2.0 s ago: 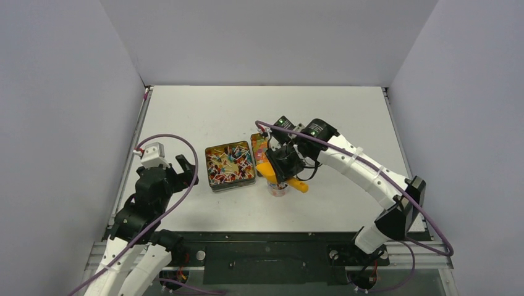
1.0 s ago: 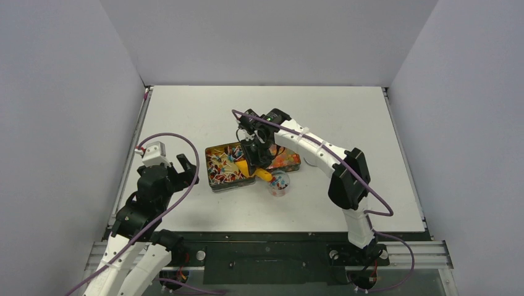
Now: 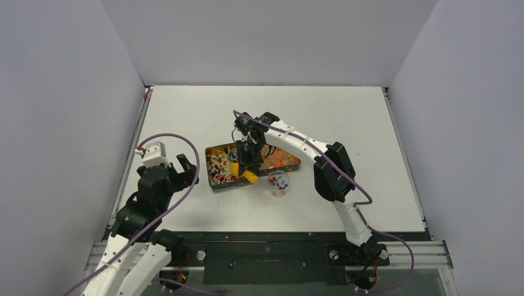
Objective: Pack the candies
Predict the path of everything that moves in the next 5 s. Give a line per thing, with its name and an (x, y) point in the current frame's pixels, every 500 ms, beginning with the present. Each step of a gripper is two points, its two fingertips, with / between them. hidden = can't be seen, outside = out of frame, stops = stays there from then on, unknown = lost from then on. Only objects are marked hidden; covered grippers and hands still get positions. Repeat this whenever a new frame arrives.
yellow plastic scoop: (243, 173) (243, 169) (247, 167) (250, 166) (252, 165) (254, 165) (255, 165) (257, 163) (259, 160) (278, 180) (294, 198)
robot's right gripper: (240, 175)/(244, 176) (241, 173)/(245, 173) (244, 167)/(247, 168) (246, 167)/(250, 167) (248, 166)/(251, 166) (251, 167)/(254, 166) (252, 168)/(256, 167) (255, 165)/(259, 164) (260, 171)/(264, 170) (282, 184)/(286, 183) (297, 206)/(301, 204)

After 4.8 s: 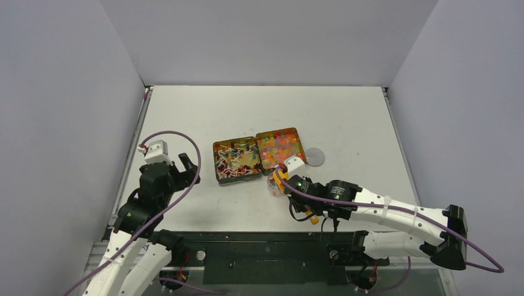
yellow plastic scoop: (292, 195) (296, 204) (298, 202) (297, 201) (299, 197) (301, 183) (302, 166) (303, 155) (298, 149) (292, 149) (287, 151)
robot's left gripper: (173, 174)/(197, 167) (175, 174)/(198, 168) (175, 174)/(199, 168) (175, 174)/(198, 168) (176, 174)/(199, 168) (177, 174)/(201, 169) (181, 175)/(204, 170) (184, 175)/(207, 171) stops
robot's right gripper: (294, 200)/(297, 198) (297, 208)/(301, 206) (298, 206)/(302, 205) (297, 205)/(301, 204) (300, 201)/(304, 200) (297, 189)/(301, 189) (302, 170)/(306, 169) (304, 156)/(308, 153) (309, 152)/(311, 149) (307, 151)/(308, 148) (303, 154)/(304, 151)

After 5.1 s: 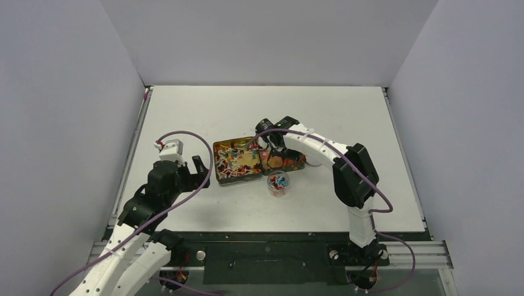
yellow plastic scoop: (286, 152) (283, 154) (282, 156) (283, 157) (278, 156) (275, 155) (274, 155) (278, 154) (284, 153) (291, 160) (298, 169)
robot's right gripper: (302, 155)/(303, 152) (299, 157)/(300, 153) (290, 162)/(290, 159) (283, 163)/(285, 160) (276, 161)/(278, 159) (271, 158)/(274, 156) (272, 158)/(275, 156) (277, 160)/(279, 158) (284, 160)/(287, 158) (287, 165)/(291, 163) (299, 178)/(302, 176)

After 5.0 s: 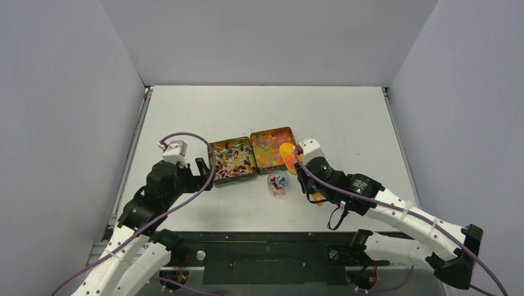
yellow plastic scoop: (299, 170) (300, 186) (296, 200) (297, 201) (296, 199) (299, 194) (302, 187) (301, 170) (294, 164) (288, 159) (284, 159)
robot's right gripper: (299, 178)/(303, 176) (301, 194)/(304, 192) (296, 205)/(300, 203) (297, 207)/(301, 205) (297, 203)/(301, 201) (298, 199)/(302, 198) (300, 192)/(304, 190) (302, 174)/(306, 172) (293, 166)/(297, 165) (286, 162)/(290, 162) (282, 163)/(285, 163)

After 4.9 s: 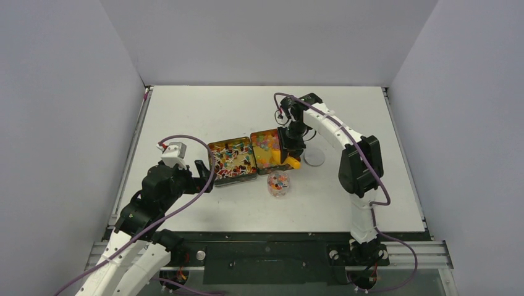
yellow plastic scoop: (284, 159) (282, 159) (284, 155) (285, 153) (289, 152) (298, 151) (304, 152) (305, 153) (304, 154) (302, 152) (299, 168)
square tin of small colourful candies: (275, 150) (275, 150) (275, 150) (275, 150) (278, 149) (286, 145) (291, 145) stops
robot's right gripper: (282, 163)/(286, 163) (280, 162)/(284, 162) (280, 158)/(284, 159) (281, 157)/(284, 158) (286, 155)/(289, 156) (295, 153)/(299, 154) (301, 155)/(304, 155) (302, 156)/(306, 156) (299, 155)/(302, 154) (301, 155)/(304, 154) (299, 172)/(303, 171)

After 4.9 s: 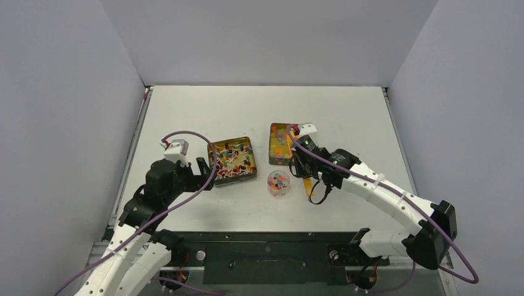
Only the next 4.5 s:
yellow plastic scoop: (300, 164) (298, 189) (294, 201) (293, 202) (295, 199) (296, 197) (294, 195) (293, 194) (295, 189) (313, 168)
robot's right gripper: (299, 168)/(303, 168) (298, 194)/(302, 193) (296, 206)/(300, 204) (296, 208)/(299, 206) (295, 206)/(299, 204) (295, 202)/(299, 201) (293, 203)/(297, 202) (291, 201)/(295, 201) (293, 195)/(297, 195) (310, 173)/(314, 173)

